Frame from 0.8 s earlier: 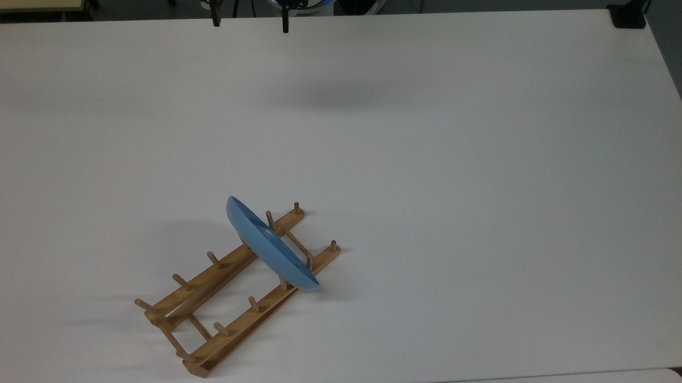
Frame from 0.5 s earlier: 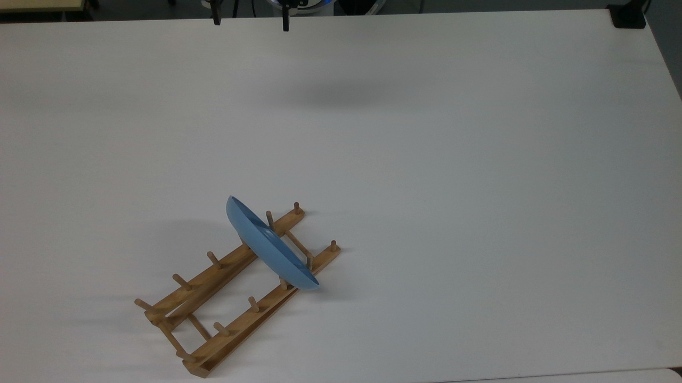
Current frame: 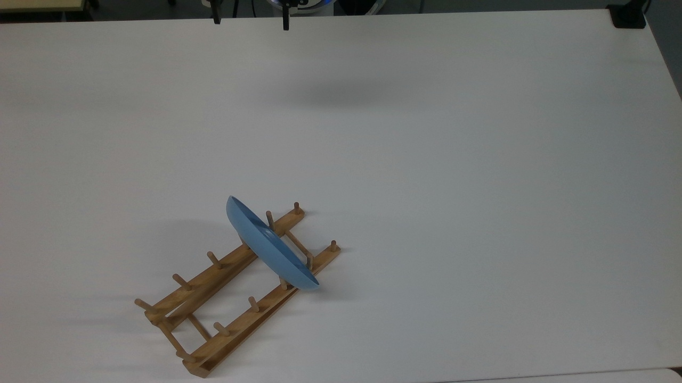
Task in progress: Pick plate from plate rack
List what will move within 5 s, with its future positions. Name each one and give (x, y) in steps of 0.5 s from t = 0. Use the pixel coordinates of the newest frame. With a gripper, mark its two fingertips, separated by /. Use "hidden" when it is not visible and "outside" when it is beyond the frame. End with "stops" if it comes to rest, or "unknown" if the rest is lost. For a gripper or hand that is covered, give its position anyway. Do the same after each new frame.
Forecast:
blue plate: (272, 244) (272, 244) (272, 244) (272, 244) (272, 244) (272, 244) (272, 244) (272, 244) (273, 247) (281, 250) (292, 185)
wooden plate rack: (240, 289) (240, 289) (240, 289) (240, 289) (240, 289) (240, 289) (240, 289) (240, 289) (242, 292) (251, 304) (253, 304)
gripper: (222, 21)/(284, 27) (226, 22)/(288, 26) (228, 22)/(290, 26) (226, 24)/(288, 23) (207, 25)/(270, 20) (188, 86)/(252, 82) (182, 173)/(246, 173) (206, 209)/(258, 209) (221, 216)/(246, 216) (230, 217)/(237, 217) (224, 165)/(228, 165)

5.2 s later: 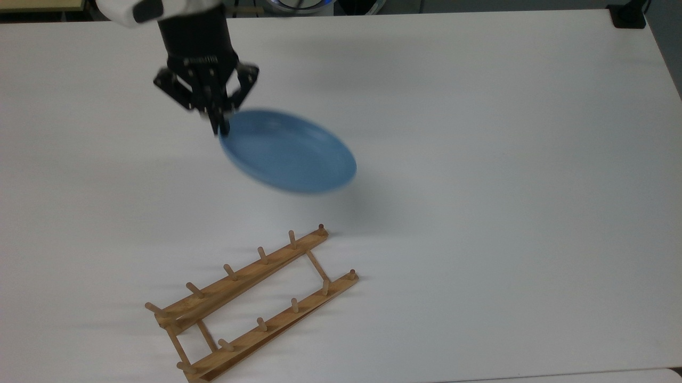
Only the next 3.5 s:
blue plate: (288, 151) (265, 47) (259, 81) (256, 110) (256, 120) stops
gripper: (220, 130)/(224, 130) (206, 57)/(208, 55) (209, 95)/(211, 93) (210, 127)/(212, 127) (206, 139)/(218, 134) (168, 107)/(216, 95) (222, 25)/(277, 30) (256, 5)/(315, 11)

